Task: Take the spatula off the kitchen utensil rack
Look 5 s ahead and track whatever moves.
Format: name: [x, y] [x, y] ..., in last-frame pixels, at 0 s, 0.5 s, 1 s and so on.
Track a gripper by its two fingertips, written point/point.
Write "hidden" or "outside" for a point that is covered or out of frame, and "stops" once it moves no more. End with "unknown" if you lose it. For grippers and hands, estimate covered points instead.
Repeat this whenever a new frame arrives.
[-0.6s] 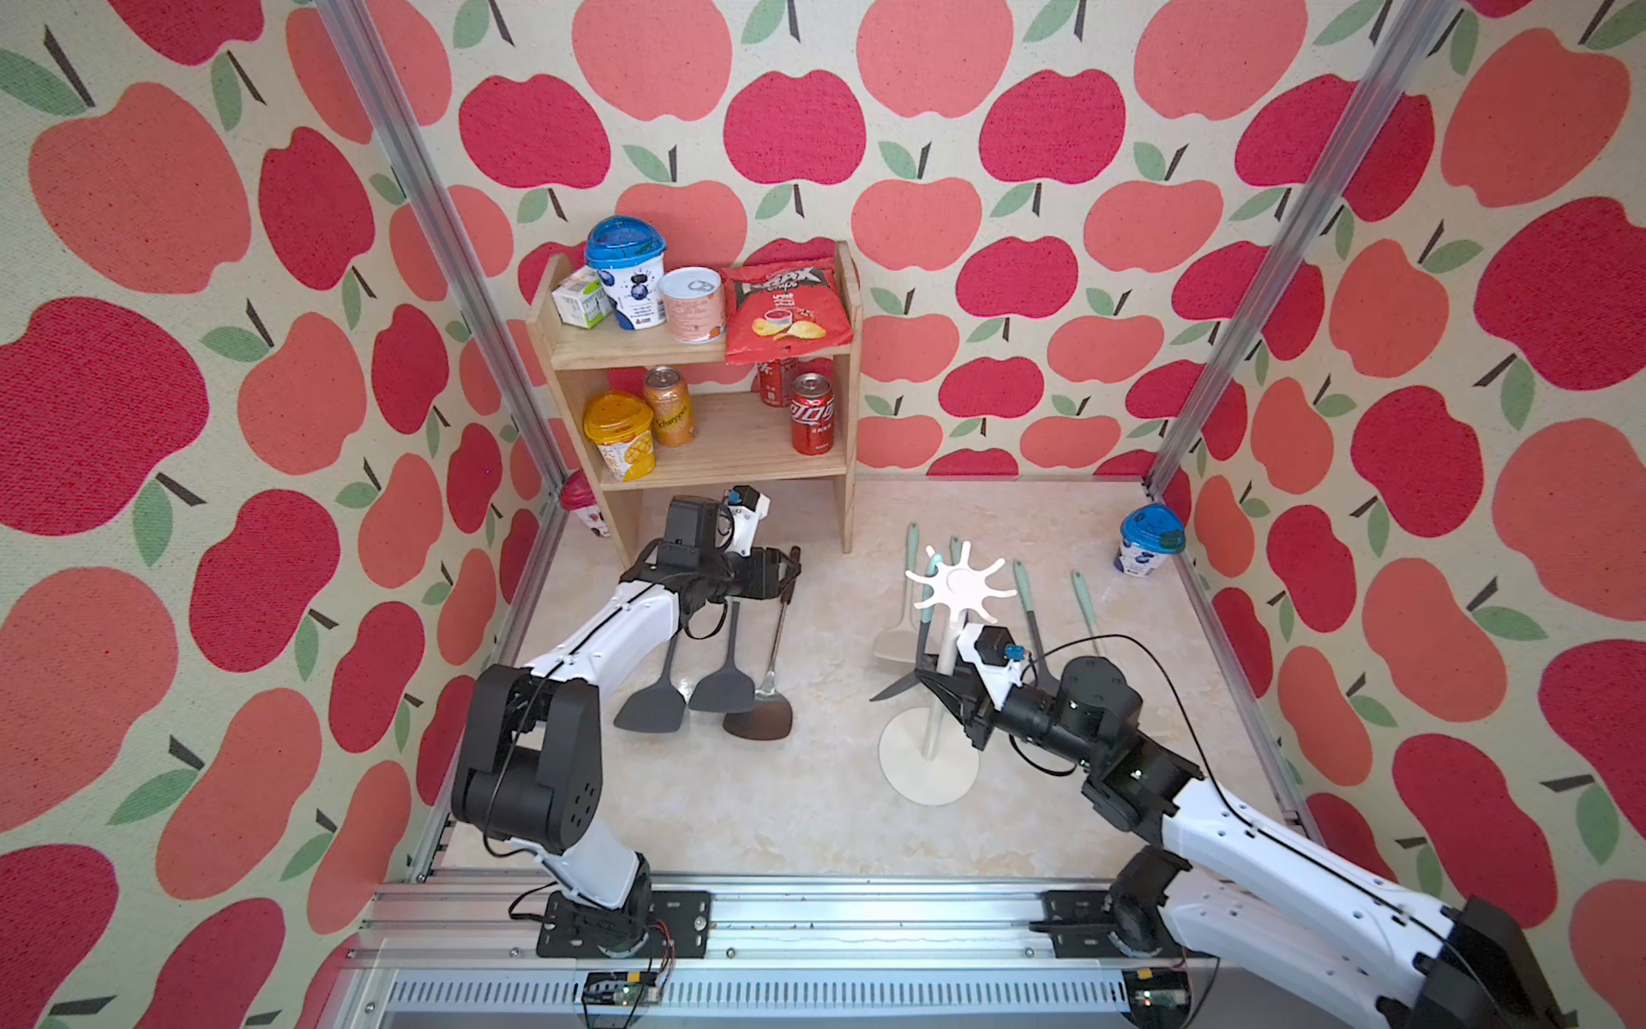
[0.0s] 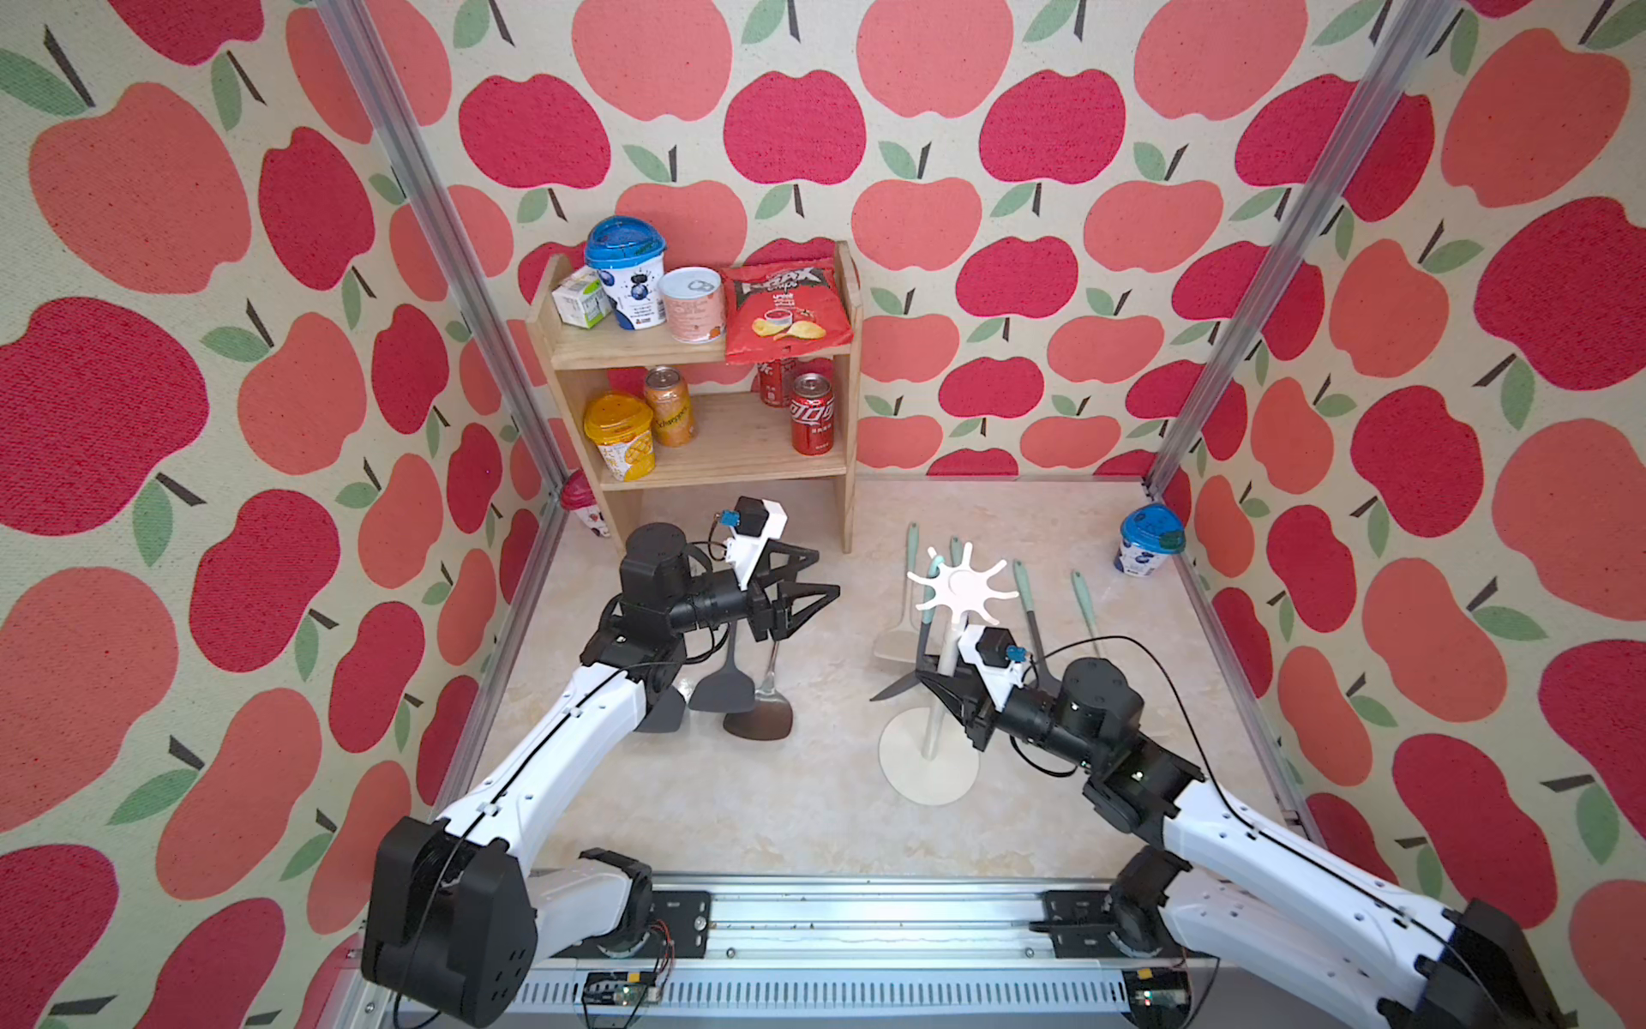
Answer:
grey spatula with mint handle: [916, 643] [920, 649] [923, 653] [923, 653] [922, 654] [913, 659] [892, 630] [880, 620] [860, 614] [846, 617] [840, 635]
robot's left gripper: [818, 556]/[837, 589] [862, 587]/[866, 636] [904, 600]/[903, 644] [934, 601]/[931, 641] [954, 619]/[950, 642] [946, 623]/[945, 631] [924, 591]/[925, 599] [915, 562]/[919, 569] [878, 508]/[885, 511] [867, 518]/[875, 519] [842, 547]/[850, 547]
robot's right gripper: [917, 674]/[924, 662] [920, 679]/[927, 667] [922, 685]/[929, 672] [922, 685]/[928, 672] [921, 685]/[928, 672] [923, 682]/[930, 670] [922, 682]/[929, 670] [922, 682]/[929, 669] [924, 689]/[932, 672] [924, 708]/[945, 670] [932, 708]/[962, 662]

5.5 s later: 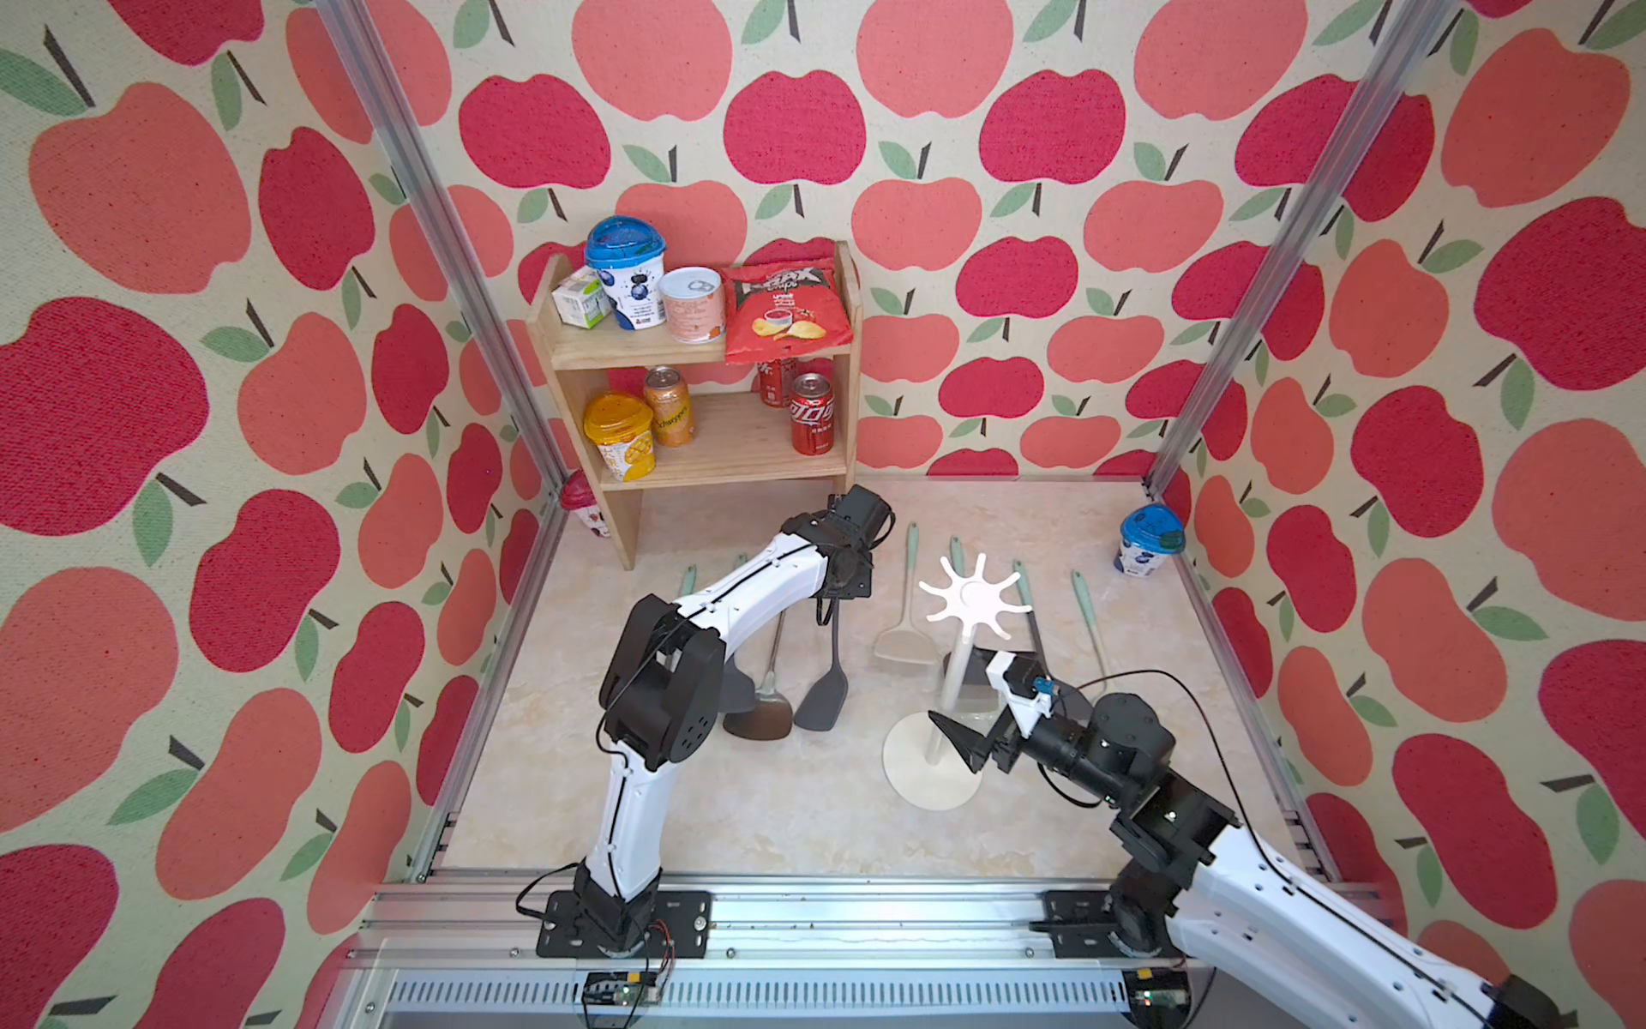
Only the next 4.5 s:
robot's left gripper: [834, 581]/[841, 582] [833, 584]/[839, 585] [832, 593]/[839, 593] [833, 603]/[840, 603] [818, 601]/[857, 602] [816, 560]/[875, 574] [694, 565]/[759, 569] [619, 595]/[684, 588] [635, 625]/[694, 626] [646, 615]/[703, 621]
robot's right gripper: [930, 712]/[972, 653] [935, 707]/[980, 652] [940, 705]/[987, 650] [980, 673]/[1043, 637] [1044, 646]/[1114, 648] [1061, 650]/[1127, 667] [1074, 605]/[1137, 626] [1072, 613]/[1136, 628] [1051, 625]/[1114, 630] [1047, 615]/[1108, 617]

